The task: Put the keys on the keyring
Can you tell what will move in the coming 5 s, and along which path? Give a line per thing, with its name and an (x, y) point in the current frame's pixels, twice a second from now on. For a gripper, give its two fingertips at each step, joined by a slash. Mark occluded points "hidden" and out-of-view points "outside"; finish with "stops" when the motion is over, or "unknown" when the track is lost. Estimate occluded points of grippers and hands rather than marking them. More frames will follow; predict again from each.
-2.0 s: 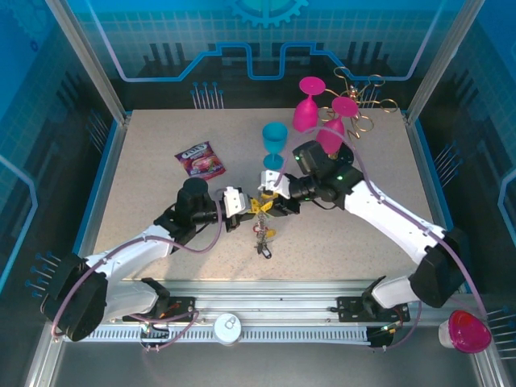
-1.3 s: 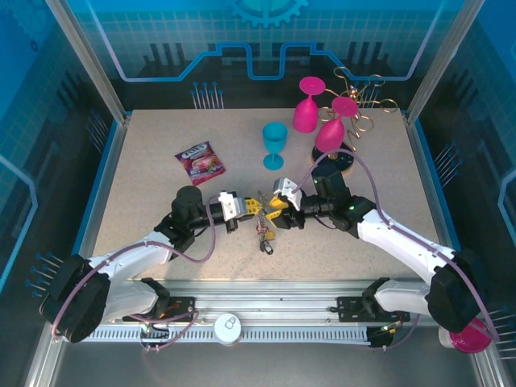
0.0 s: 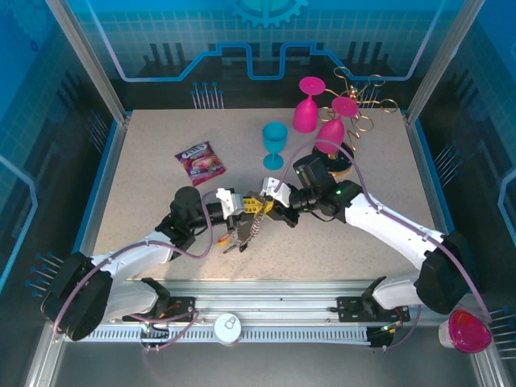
metal keyring plate with tagged keys: (252, 219) (259, 221) (262, 220) (263, 219) (262, 221) (261, 223) (262, 218) (259, 217) (255, 216) (253, 217) (262, 219)
robot's right gripper: (264, 212)/(264, 212) (268, 219)/(269, 214) (272, 213)/(273, 203) (266, 209)/(266, 208) (267, 209)/(267, 209) (266, 212)/(266, 211) (274, 219)/(276, 210) (266, 212)/(269, 203) (269, 207)/(269, 206) (266, 210)/(266, 209) (266, 220)/(267, 212)

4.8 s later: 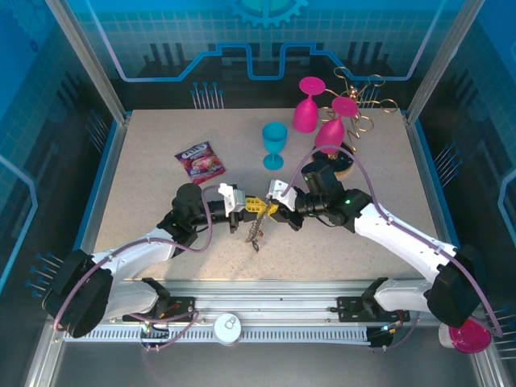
robot's right gripper: (268, 213)/(268, 212) (273, 216)/(275, 205) (270, 211)/(271, 205) (269, 209)/(269, 208) (268, 211)/(268, 211) (266, 213)/(266, 206) (270, 221)/(272, 213) (267, 213)/(271, 203) (266, 210)/(266, 210) (268, 208)/(268, 208) (275, 205)/(275, 205)

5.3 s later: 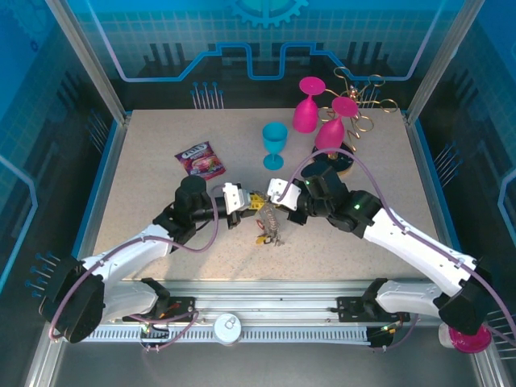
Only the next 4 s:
metal keyring plate with tagged keys: (267, 216) (266, 214) (243, 210) (216, 209) (232, 214) (249, 222) (266, 229) stops
robot's left gripper: (263, 203)/(264, 203) (260, 196)/(263, 213) (190, 166)/(217, 183) (155, 171)/(185, 169) (160, 180)/(189, 177) (164, 184)/(195, 181) (165, 182)/(196, 180) (164, 187)/(193, 186) (165, 183)/(194, 183)
robot's right gripper: (277, 200)/(277, 200) (274, 197)/(274, 196) (247, 194)/(248, 193) (219, 189)/(219, 189) (270, 209)/(270, 209) (302, 226)/(302, 225) (318, 230)/(321, 218) (338, 205)/(355, 199) (333, 184)/(351, 180)

